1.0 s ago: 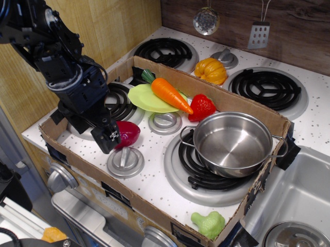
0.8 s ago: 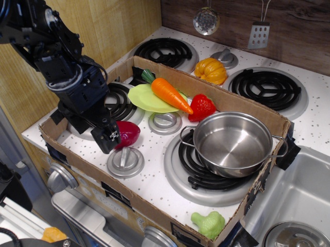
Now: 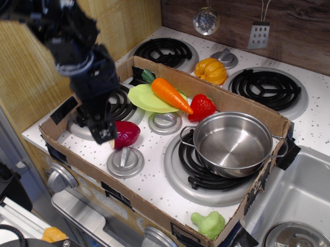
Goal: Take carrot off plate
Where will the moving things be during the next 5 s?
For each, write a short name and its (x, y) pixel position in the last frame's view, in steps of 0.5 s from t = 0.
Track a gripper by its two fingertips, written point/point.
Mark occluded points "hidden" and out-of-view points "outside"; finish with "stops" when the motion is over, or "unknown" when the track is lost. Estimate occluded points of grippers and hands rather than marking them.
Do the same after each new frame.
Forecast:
orange toy carrot: (168, 93) (168, 93) (168, 93) (168, 93) (168, 93) (168, 93) (168, 94) (167, 95) (160, 95) (137, 101) (108, 122)
black robot gripper: (105, 142)/(94, 123) (119, 118)/(130, 95) (137, 97)/(162, 80) (144, 97)/(170, 82) (151, 98)/(178, 84) (152, 100)/(178, 86) (154, 108)/(179, 93) (156, 108)/(175, 95) (153, 105)/(169, 94) (130, 114)/(144, 99) (103, 137)/(115, 121)

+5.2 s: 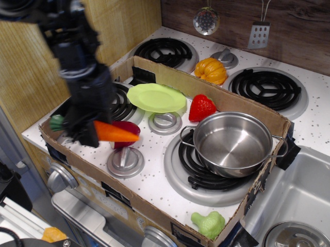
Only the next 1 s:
orange toy carrot: (97, 130) (88, 137) (93, 156)
black robot gripper: (93, 147)/(104, 129) (84, 154)/(98, 137) (84, 163)/(107, 135)

